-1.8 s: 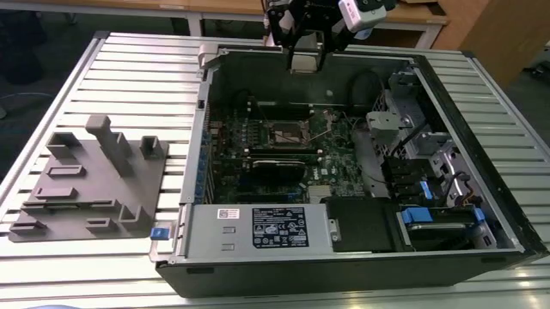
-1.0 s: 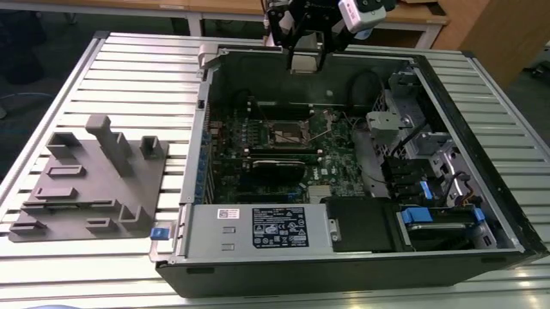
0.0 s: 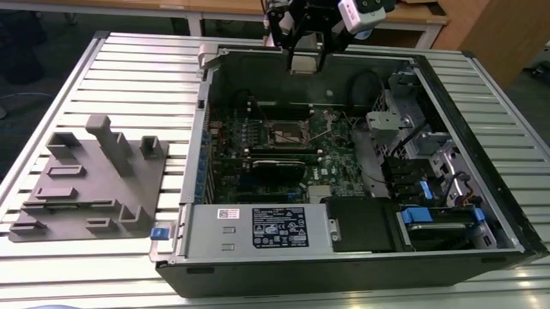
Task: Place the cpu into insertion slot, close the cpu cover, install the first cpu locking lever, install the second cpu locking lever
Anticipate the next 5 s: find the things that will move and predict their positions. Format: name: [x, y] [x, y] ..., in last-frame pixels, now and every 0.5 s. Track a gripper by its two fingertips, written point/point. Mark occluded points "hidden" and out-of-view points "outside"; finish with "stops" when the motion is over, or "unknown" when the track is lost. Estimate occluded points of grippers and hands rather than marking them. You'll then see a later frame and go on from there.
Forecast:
silver CPU chip: [303, 64] [303, 65] [303, 65] [303, 66] [303, 66] [303, 67] [302, 69] [302, 71] [301, 73] stops
gripper: [315, 76]/[290, 75] [315, 77]/[290, 75] [315, 77]/[290, 76] [315, 77]/[290, 76] [315, 78]/[290, 77] [315, 79]/[290, 78] [314, 79]/[290, 78] [314, 80]/[290, 79] [314, 83]/[289, 82] [313, 86]/[289, 85] [312, 88]/[288, 87]

